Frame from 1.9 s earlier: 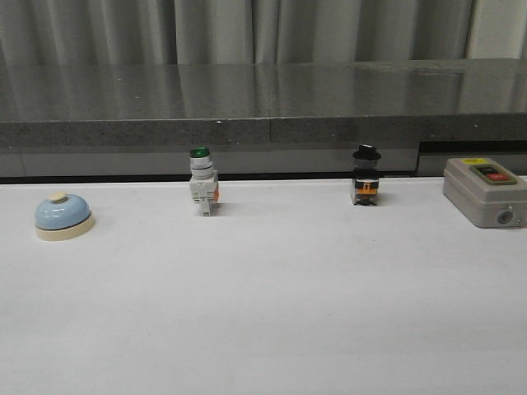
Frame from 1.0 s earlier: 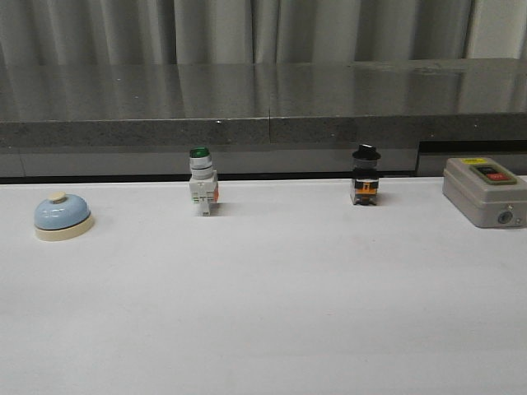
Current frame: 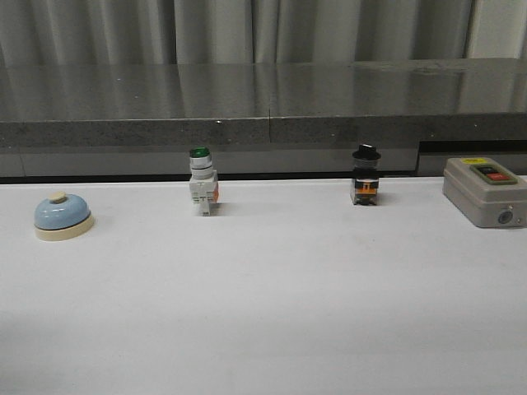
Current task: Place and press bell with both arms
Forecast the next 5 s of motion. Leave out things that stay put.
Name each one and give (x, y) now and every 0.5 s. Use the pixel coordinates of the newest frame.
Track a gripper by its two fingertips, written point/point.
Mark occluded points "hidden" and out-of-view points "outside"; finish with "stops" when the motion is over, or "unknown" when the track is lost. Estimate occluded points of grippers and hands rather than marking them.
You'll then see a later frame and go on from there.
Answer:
blue bell with cream base: (63, 216) (63, 216) (63, 216) (64, 216) (66, 216) (75, 211) (116, 182) (181, 178) (249, 207) (264, 229) (268, 239)
robot's left gripper: outside outside outside/(32, 122) (36, 168)/(88, 173) (48, 210)/(98, 215) (57, 219)/(91, 223) (65, 184)/(99, 188) (180, 168)/(215, 178) (250, 216)/(285, 230) (256, 229)/(291, 244) (250, 229)/(295, 248)

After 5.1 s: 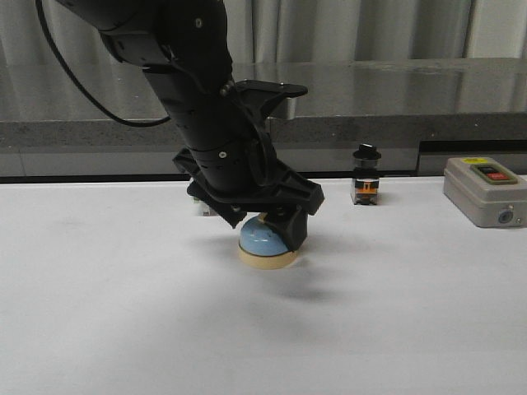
robot's left gripper: (250, 228)/(295, 248) (223, 112)/(271, 120) (50, 86)/(104, 84) outside outside outside outside outside outside stops

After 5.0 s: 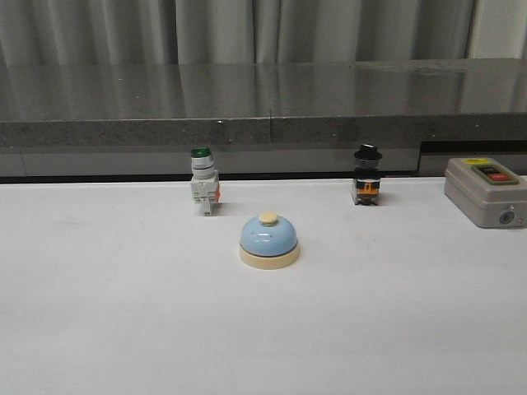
robot's right gripper: outside outside outside outside (412, 162)/(412, 162) (291, 185)/(291, 185) (276, 206)/(276, 206) (268, 222)/(268, 222) (267, 168)/(267, 168) (385, 125)/(385, 125) outside

